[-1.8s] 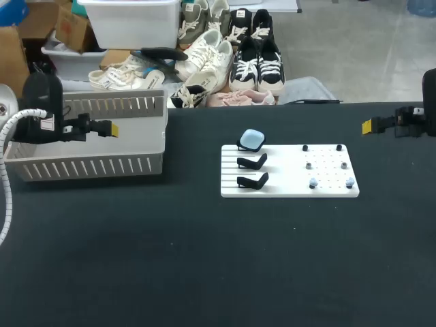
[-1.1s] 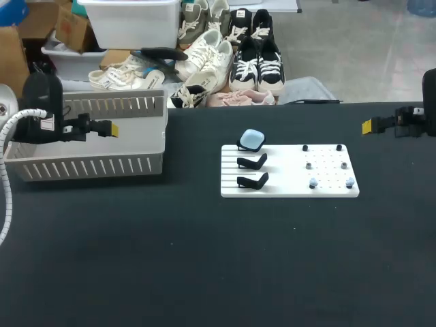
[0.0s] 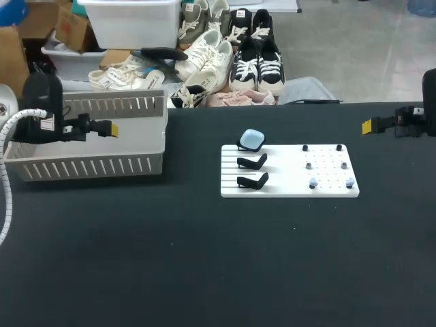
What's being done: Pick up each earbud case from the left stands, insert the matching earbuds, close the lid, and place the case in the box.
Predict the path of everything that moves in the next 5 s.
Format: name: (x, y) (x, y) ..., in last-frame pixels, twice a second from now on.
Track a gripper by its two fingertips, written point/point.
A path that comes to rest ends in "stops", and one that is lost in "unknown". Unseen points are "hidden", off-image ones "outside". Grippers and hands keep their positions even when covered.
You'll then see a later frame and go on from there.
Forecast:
robot's left gripper: (85, 137)/(116, 133) (87, 133)/(118, 133) (128, 100)/(150, 115) (133, 98)/(150, 116) (168, 85)/(177, 111) (208, 89)/(212, 113) (229, 103)/(230, 124) (235, 115)/(238, 137) (235, 122)/(239, 145) (241, 128)/(244, 151) (243, 128)/(246, 151)

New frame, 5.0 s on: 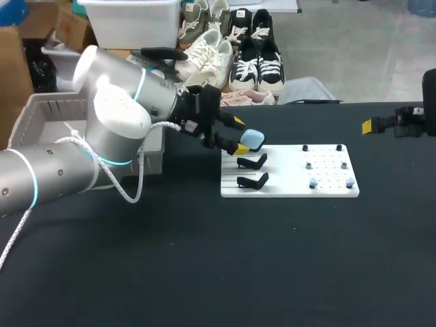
light blue earbud case: (252, 140) (252, 140) (252, 140) (252, 140) (252, 139) (253, 139) (253, 139) (252, 132) (258, 124) (266, 118) (275, 117)
robot's left gripper: (243, 128)/(246, 151) (246, 131)/(249, 148) (248, 133)/(250, 148) (248, 135)/(250, 148) (248, 137)/(250, 147) (249, 138)/(250, 146) (249, 138)/(250, 145) (249, 132)/(250, 139) (253, 119)/(254, 126) (261, 117)/(263, 124) (272, 117)/(273, 125)
robot's right gripper: (365, 129)/(395, 132) (365, 129)/(395, 132) (365, 129)/(395, 132) (365, 129)/(395, 132) (365, 129)/(395, 132) (365, 129)/(395, 132) (365, 129)/(395, 132) (365, 129)/(395, 132) (365, 129)/(395, 132) (327, 131)/(355, 128) (296, 131)/(322, 127)

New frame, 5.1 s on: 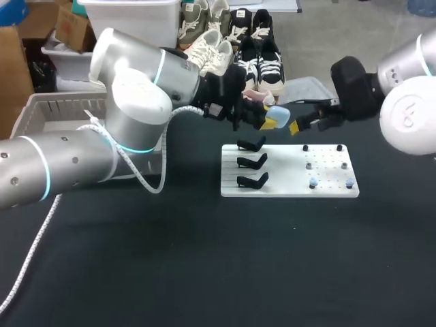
light blue earbud case: (277, 117) (277, 119) (277, 121) (275, 119) (271, 119) (269, 121) (270, 125) stops
robot's left gripper: (273, 117)/(274, 124) (273, 119)/(275, 126) (274, 122)/(275, 130) (271, 122)/(272, 129) (270, 118)/(271, 126) (267, 123)/(268, 132) (268, 128)/(269, 136) stops
robot's right gripper: (293, 131)/(320, 127) (285, 127)/(309, 125) (285, 124)/(310, 122) (287, 116)/(312, 113) (309, 125)/(335, 122) (320, 137)/(348, 133) (321, 138)/(349, 134) (321, 139)/(350, 135) (331, 144)/(361, 138) (347, 166)/(378, 155) (345, 176)/(381, 163)

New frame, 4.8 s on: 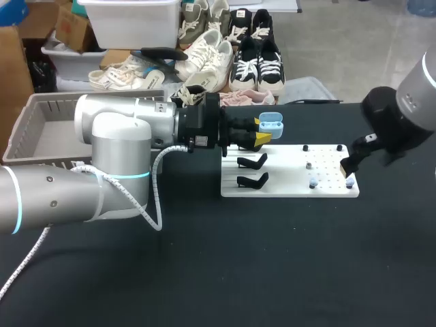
robot's right gripper: (347, 172)/(381, 161) (342, 181)/(380, 166) (340, 189)/(379, 174) (336, 186)/(373, 173) (342, 189)/(368, 179) (346, 190)/(365, 182) (344, 188)/(361, 181) (346, 188)/(361, 182) (348, 186)/(359, 181) stops

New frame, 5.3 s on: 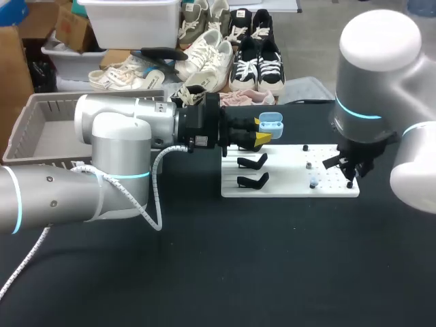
light blue earbud: (356, 174) (363, 174) (364, 173) (353, 159) (310, 123) (277, 118) (272, 118) (272, 118) (274, 119) stops
robot's right gripper: (353, 177)/(359, 174) (360, 176)/(366, 173) (360, 176)/(367, 174) (351, 161)/(359, 162) (311, 124)/(317, 127) (278, 116)/(282, 119) (273, 115)/(278, 118) (274, 116)/(278, 119) (274, 118)/(279, 121) stops

